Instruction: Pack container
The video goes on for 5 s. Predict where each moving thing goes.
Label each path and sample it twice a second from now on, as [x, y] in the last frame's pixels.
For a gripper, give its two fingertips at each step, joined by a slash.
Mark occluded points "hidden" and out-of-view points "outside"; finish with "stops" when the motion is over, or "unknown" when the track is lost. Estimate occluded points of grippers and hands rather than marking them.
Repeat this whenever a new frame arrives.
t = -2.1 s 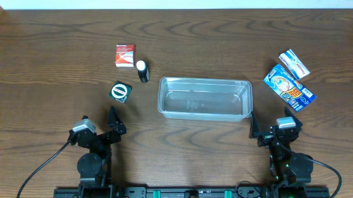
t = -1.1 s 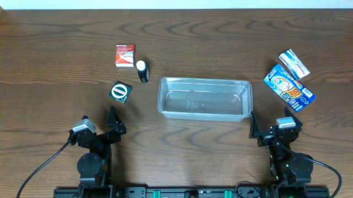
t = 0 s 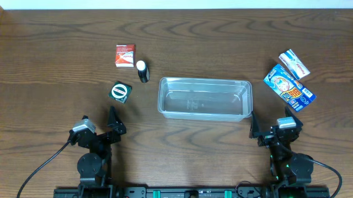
blue KoolFever box: [290, 88] [290, 88] [290, 88] [290, 88] [290, 88] [290, 88] [290, 88] [289, 88] [288, 89] [288, 83] [273, 73]
robot's right gripper: [254, 112]/[284, 108] [250, 114]/[279, 107] [253, 83]/[284, 75] [251, 60]/[279, 56] [283, 73]/[313, 73] [282, 78]/[309, 79] [281, 82]/[306, 83] [284, 87]/[300, 88] [287, 87]/[294, 88] [288, 88]/[290, 88] [280, 61]/[284, 60]

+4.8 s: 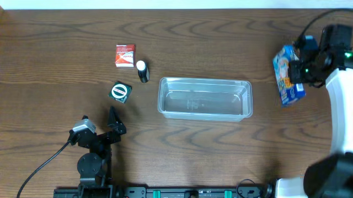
blue KoolFever box: [289, 75] [249, 69] [231, 82] [216, 98] [215, 101] [214, 104] [214, 103] [213, 102] [215, 103] [215, 103] hidden
robot's right gripper: [290, 72]/[294, 72] [251, 70]/[252, 69] [231, 80]/[233, 77] [218, 87]/[220, 82] [214, 89]/[216, 84] [213, 95]/[215, 88] [214, 108]/[217, 100] [215, 107]/[218, 102] [187, 95]/[197, 84] [157, 97]/[173, 88] [161, 94]/[178, 95]

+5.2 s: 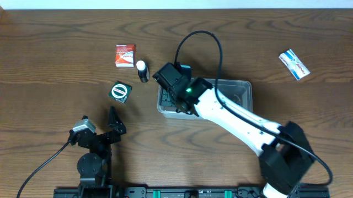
blue KoolFever box: hidden [215, 103] [216, 103] [218, 103] [221, 104] [223, 104] [223, 104] [223, 105] [222, 105] stops
robot's right gripper: [165, 96]/[181, 98] [171, 90]/[187, 94] [176, 96]/[192, 99] [180, 101]/[197, 103] [176, 99]/[196, 97] [192, 105]/[206, 102] [208, 110]/[223, 108] [218, 111]/[229, 111] [214, 106]/[225, 107] [215, 97]/[227, 97] [213, 95]/[225, 94]

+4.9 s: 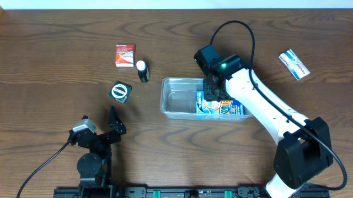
robot's right gripper: [214, 95]/[226, 95] [192, 95]/[204, 93] [187, 102]/[196, 100] [182, 103]/[191, 102] [185, 103]/[192, 103] [185, 105]/[194, 105] [183, 105]/[196, 105] [181, 105]/[198, 105] [181, 88]/[198, 87] [262, 39]/[293, 47] [300, 50]/[328, 57]

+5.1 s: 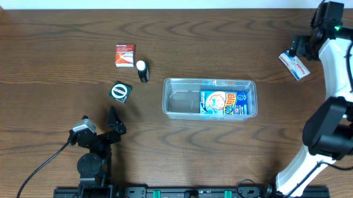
white and blue Panadol box: [295, 64] [295, 64] [295, 64] [294, 64] [292, 65] [294, 63] [269, 50] [230, 77] hidden hidden hidden
robot's right gripper: [296, 51]/[325, 55] [285, 65]/[309, 61] [284, 65]/[307, 62] [283, 69]/[301, 68] [285, 72]/[296, 73] [286, 73]/[297, 75] [273, 44]/[286, 43] [232, 80]/[244, 70] [231, 83]/[239, 76] [206, 94]/[214, 91] [206, 107]/[213, 105]

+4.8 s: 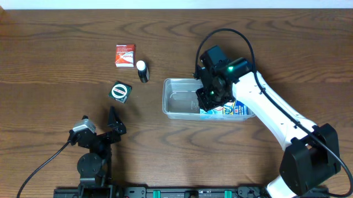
white and blue Panadol box: hidden hidden [217, 95] [218, 93] [219, 91] hidden [225, 91] [228, 91] [230, 91] [232, 91] [234, 91]
robot's right gripper: [201, 107]/[208, 104] [212, 109]/[219, 107] [218, 106]/[223, 104] [220, 97]/[229, 94] [219, 96]/[229, 92] [193, 96]/[202, 92] [189, 94]/[197, 90] [185, 97]/[205, 90] [189, 95]/[210, 89] [191, 93]/[212, 89] [189, 90]/[212, 87]

